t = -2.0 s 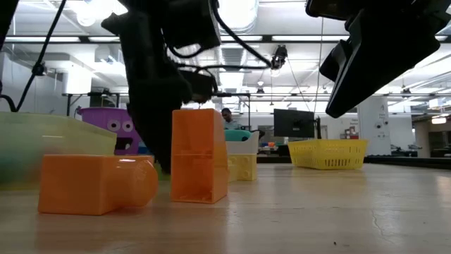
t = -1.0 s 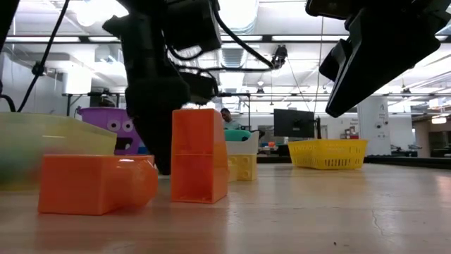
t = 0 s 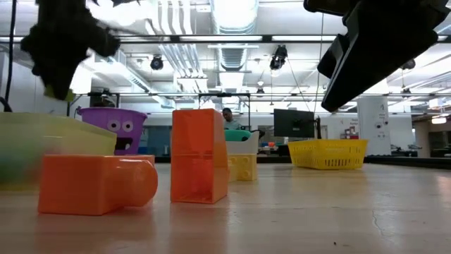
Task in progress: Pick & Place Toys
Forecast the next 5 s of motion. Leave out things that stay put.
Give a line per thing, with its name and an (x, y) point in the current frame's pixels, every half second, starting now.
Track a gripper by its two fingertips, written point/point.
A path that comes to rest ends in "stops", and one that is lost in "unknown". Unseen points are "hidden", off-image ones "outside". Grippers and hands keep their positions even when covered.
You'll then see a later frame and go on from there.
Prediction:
robot's left gripper: (54, 99)/(59, 99) (14, 144)/(22, 147) (37, 155)/(48, 157) (36, 164)/(48, 165) (34, 171)/(47, 172) (63, 152)/(79, 151) (45, 136)/(72, 136) (99, 76)/(96, 47) (26, 4)/outside outside outside
robot's right gripper: (330, 107)/(329, 108) (331, 106)/(330, 107) (337, 105)/(336, 106) (337, 103)/(336, 104) (335, 97)/(334, 98) (334, 94)/(333, 96) (336, 95)/(335, 96) (334, 91)/(333, 92) (332, 87)/(330, 88) (329, 80)/(327, 81) (331, 78)/(330, 79)

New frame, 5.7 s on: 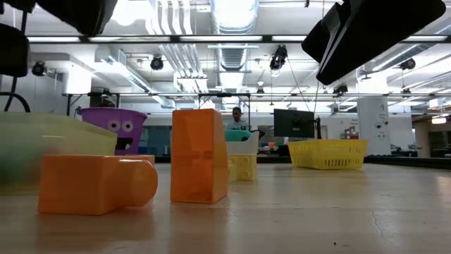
robot's right gripper: (326, 79)/(324, 80) (326, 79)/(324, 80) (324, 78)/(322, 79) (324, 78)/(322, 79) (324, 78)/(322, 79) (324, 78)/(322, 79) (321, 72)/(320, 73) (319, 67)/(317, 68) (318, 64)/(316, 66) stops

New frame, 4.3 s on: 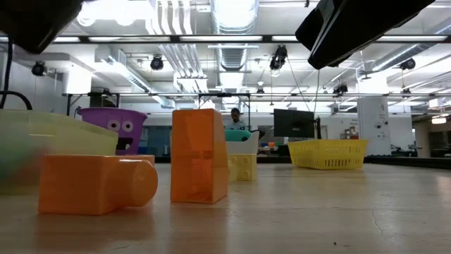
robot's right gripper: (317, 63)/(316, 64) (317, 62)/(315, 64) (317, 62)/(315, 63) (317, 62)/(315, 63) (317, 62)/(315, 63) (317, 62)/(315, 63) (317, 62)/(315, 63) (317, 62)/(315, 63) (317, 62)/(316, 63) (317, 62)/(316, 63) (315, 53)/(314, 55)

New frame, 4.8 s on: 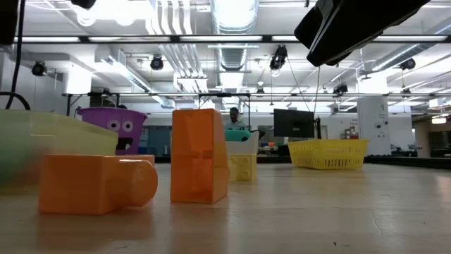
robot's left gripper: outside (32, 81)/(32, 81) (53, 136)/(53, 136) (48, 149)/(48, 149) (54, 149)/(57, 149) (73, 148)/(78, 147) (69, 149)/(74, 148) (73, 148)/(85, 145) (61, 145)/(88, 138) (40, 134)/(66, 134) (66, 116)/(90, 114)

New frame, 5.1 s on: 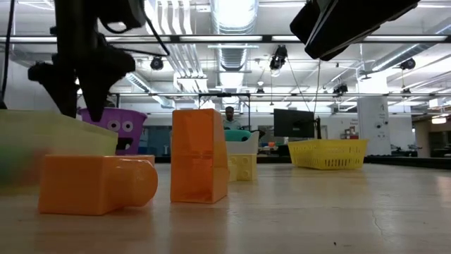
long orange block with round stud: (98, 183) (98, 183) (98, 183) (98, 183) (98, 183) (98, 183) (98, 183) (98, 183) (98, 183) (81, 181) (81, 176)
translucent yellow bin: (54, 151) (60, 151) (62, 151) (62, 151) (62, 151) (62, 151) (62, 151) (62, 151) (62, 151) (66, 150) (68, 150)
robot's left gripper: (71, 123)/(94, 122) (85, 137)/(108, 135) (76, 140)/(100, 137) (79, 128)/(102, 120) (90, 83)/(96, 52) (137, 63)/(142, 31) (139, 89)/(157, 55) (122, 125)/(165, 110) (111, 174)/(158, 165) (104, 190)/(131, 188) (112, 184)/(130, 183)
robot's right gripper: (316, 51)/(314, 53) (316, 51)/(314, 52) (317, 51)/(315, 52) (321, 51)/(320, 52) (326, 49)/(324, 50) (302, 76)/(302, 77) (299, 81)/(298, 81) (309, 82)/(308, 82) (301, 65)/(300, 66) stops

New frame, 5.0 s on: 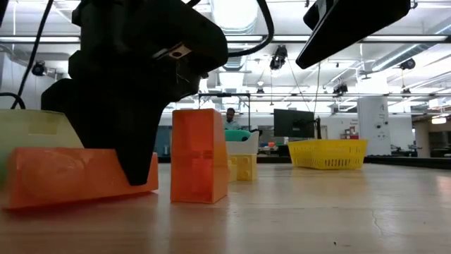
long orange block with round stud: (81, 176) (94, 88) (69, 20) (35, 67) hidden hidden hidden hidden hidden hidden hidden
robot's left gripper: (112, 184)/(130, 183) (123, 107)/(135, 102) (93, 38)/(101, 33) (53, 104)/(63, 101) (13, 135)/(27, 134) (13, 143)/(28, 143) (11, 144)/(30, 142) outside/(20, 137) (51, 90)/(69, 82) (95, 74)/(107, 60) (112, 66)/(123, 48)
robot's right gripper: (303, 65)/(302, 66) (303, 65)/(302, 65) (306, 65)/(305, 66) (304, 65)/(304, 65) (303, 63)/(302, 64) (303, 63)/(302, 64) (302, 63)/(301, 64) (293, 42)/(286, 52) (267, 85)/(258, 99) (190, 124)/(208, 120) (194, 145)/(207, 137)

